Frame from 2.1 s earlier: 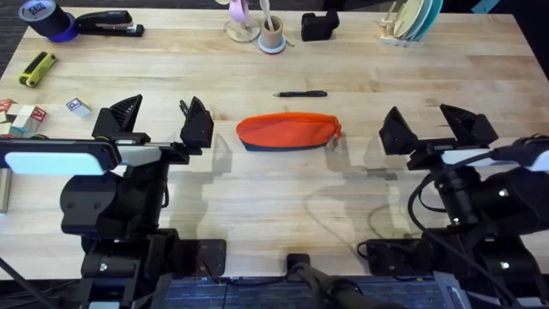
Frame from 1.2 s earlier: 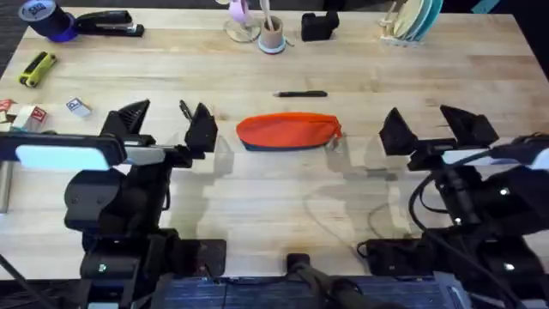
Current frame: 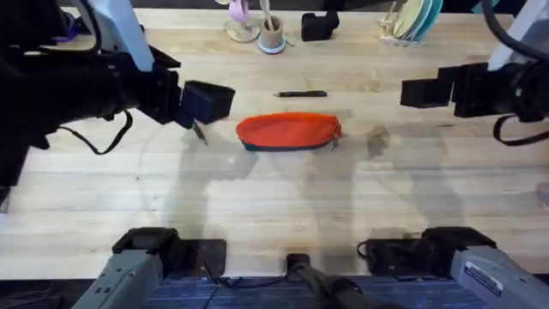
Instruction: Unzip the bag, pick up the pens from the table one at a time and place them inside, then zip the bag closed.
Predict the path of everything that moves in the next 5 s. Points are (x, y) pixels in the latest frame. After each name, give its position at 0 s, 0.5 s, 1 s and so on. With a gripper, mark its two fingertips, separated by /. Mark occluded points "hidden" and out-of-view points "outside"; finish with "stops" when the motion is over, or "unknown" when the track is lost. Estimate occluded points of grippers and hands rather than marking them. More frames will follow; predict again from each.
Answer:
robot's left gripper: (182, 64)/(227, 88) (207, 91)/(225, 143) (220, 89)/(226, 145) (225, 108)/(227, 156) (239, 108)/(240, 147) (251, 113)/(252, 147) (254, 124)/(254, 125) stops
robot's right gripper: (408, 90)/(459, 86) (408, 90)/(459, 86) (408, 90)/(459, 86) (408, 90)/(459, 86) (408, 90)/(459, 86) (408, 90)/(459, 86) (408, 90)/(459, 86) (403, 92)/(451, 90) (378, 116)/(415, 116) (370, 126)/(405, 127) (356, 123)/(389, 125)

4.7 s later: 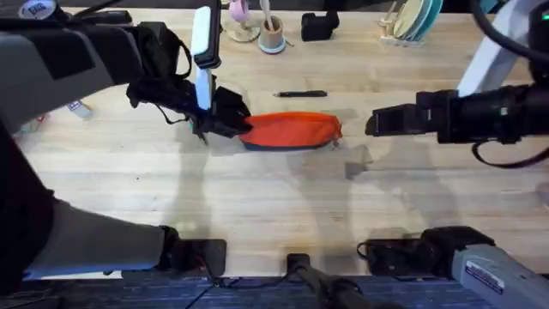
orange zippered pencil bag: (289, 130) (289, 130) (289, 130) (289, 130) (289, 130) (289, 130) (290, 130) (292, 131) (284, 126) (276, 121) (271, 117)
robot's right gripper: (367, 127)/(402, 128) (348, 121)/(380, 122) (333, 117)/(366, 113) (328, 121)/(359, 118) (323, 124)/(348, 122) (330, 124)/(335, 124) (332, 125)/(332, 125) (337, 125)/(337, 125) (335, 116)/(335, 116) (304, 97)/(304, 97) (285, 91)/(285, 91)

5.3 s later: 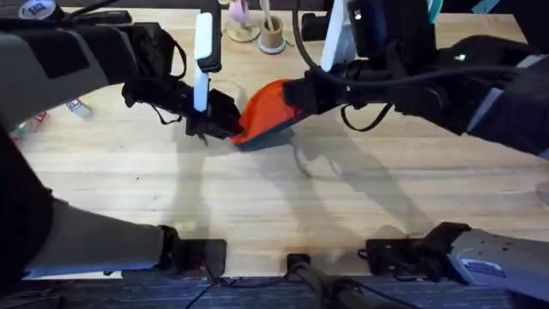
orange zippered pencil bag: (269, 115) (286, 128) stops
robot's right gripper: (286, 91)/(286, 91) (310, 88)/(344, 85) (328, 84)/(363, 85) (349, 111)/(388, 111) (363, 114)/(404, 118) (347, 129)/(387, 132) (326, 124)/(366, 129) (313, 126)/(350, 131) (306, 128)/(341, 135) (306, 124)/(335, 130) (318, 126)/(328, 128)

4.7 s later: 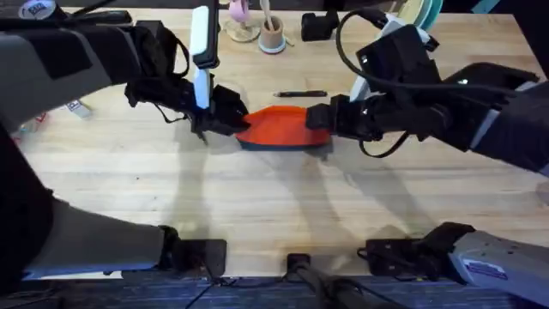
robot's left gripper: (253, 122)/(253, 122) (253, 122)/(253, 122) (253, 122)/(253, 122) (252, 122)/(252, 122) (253, 122)/(253, 122) (253, 122)/(253, 122) (253, 122)/(253, 122) (253, 122)/(253, 122) (253, 122)/(253, 122) (256, 108)/(256, 135) (256, 105)/(257, 140)
robot's right gripper: (313, 124)/(330, 128) (324, 126)/(326, 127) (324, 127)/(324, 127) (321, 124)/(321, 124) (305, 111)/(305, 111) (283, 117)/(283, 117) (256, 114)/(256, 114) (241, 120)/(242, 120) (239, 123)/(274, 104) (282, 89)/(321, 68) (285, 96)/(323, 73)

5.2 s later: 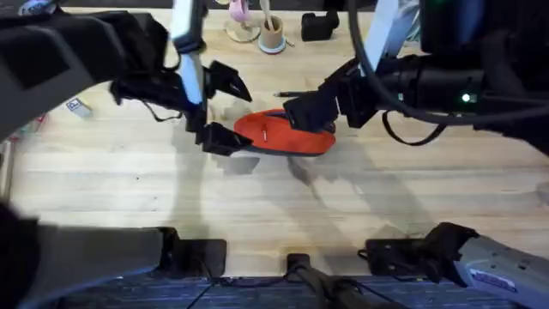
robot's left gripper: (252, 100)/(254, 138) (225, 102)/(236, 146) (212, 95)/(231, 149) stops
robot's right gripper: (287, 102)/(324, 77) (281, 100)/(314, 68) (302, 83)/(302, 83) (300, 98)/(300, 98) (295, 116)/(295, 116) (291, 124)/(291, 124) (289, 144)/(295, 110) (288, 144)/(294, 109) (316, 91)/(334, 48) (326, 65)/(346, 22) (315, 90)/(329, 59)

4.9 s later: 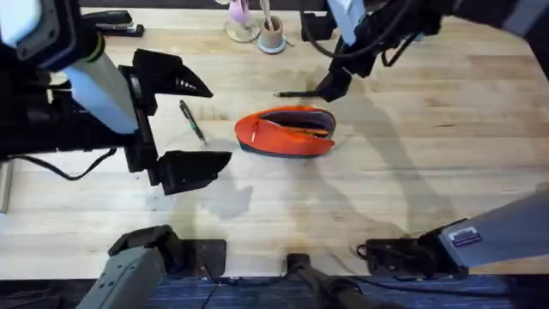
black pen: (301, 94) (301, 94) (303, 93) (304, 92) (307, 85) (311, 73) (314, 78) (318, 94) (321, 111) hidden hidden
robot's right gripper: (316, 88)/(331, 55) (309, 91)/(325, 63) (307, 98)/(321, 72) (309, 97)/(316, 85) (312, 90)/(312, 89) (314, 81)/(314, 81) (318, 64)/(318, 64) (340, 79)/(340, 79) (347, 111)/(347, 111) (327, 124)/(327, 124) (297, 120)/(297, 120)

